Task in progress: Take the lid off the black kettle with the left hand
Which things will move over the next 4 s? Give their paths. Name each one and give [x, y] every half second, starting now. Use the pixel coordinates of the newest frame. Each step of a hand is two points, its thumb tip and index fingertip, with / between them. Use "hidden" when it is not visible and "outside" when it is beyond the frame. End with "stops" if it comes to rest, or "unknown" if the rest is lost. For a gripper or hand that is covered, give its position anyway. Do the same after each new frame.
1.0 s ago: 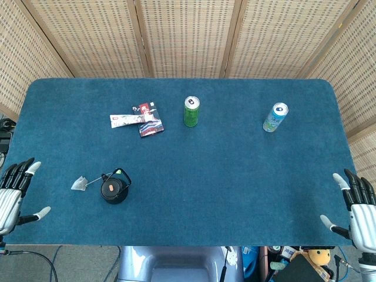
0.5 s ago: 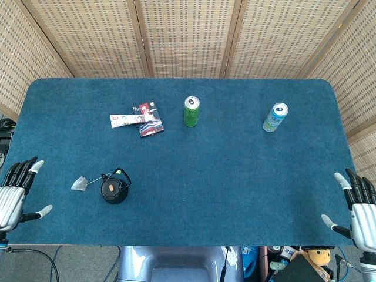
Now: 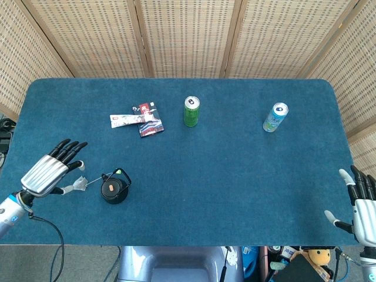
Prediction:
black kettle lid with orange knob: [111, 188] [111, 188] [111, 188] [111, 188] [111, 188] [110, 184] [92, 192] [82, 202] [87, 202]
left robot hand: [73, 187]/[83, 169] [91, 186]/[103, 176] [103, 187]/[113, 181] [108, 190]/[116, 185] [110, 190]/[114, 187] [108, 186]/[112, 183] [90, 194]/[93, 190] [78, 206]/[86, 189] [81, 209]/[95, 175]
right robot hand: [325, 211]/[340, 170] [328, 210]/[344, 169] [330, 209]/[346, 168] [332, 209]/[349, 168] [333, 209]/[350, 167] [332, 209]/[349, 168] stops

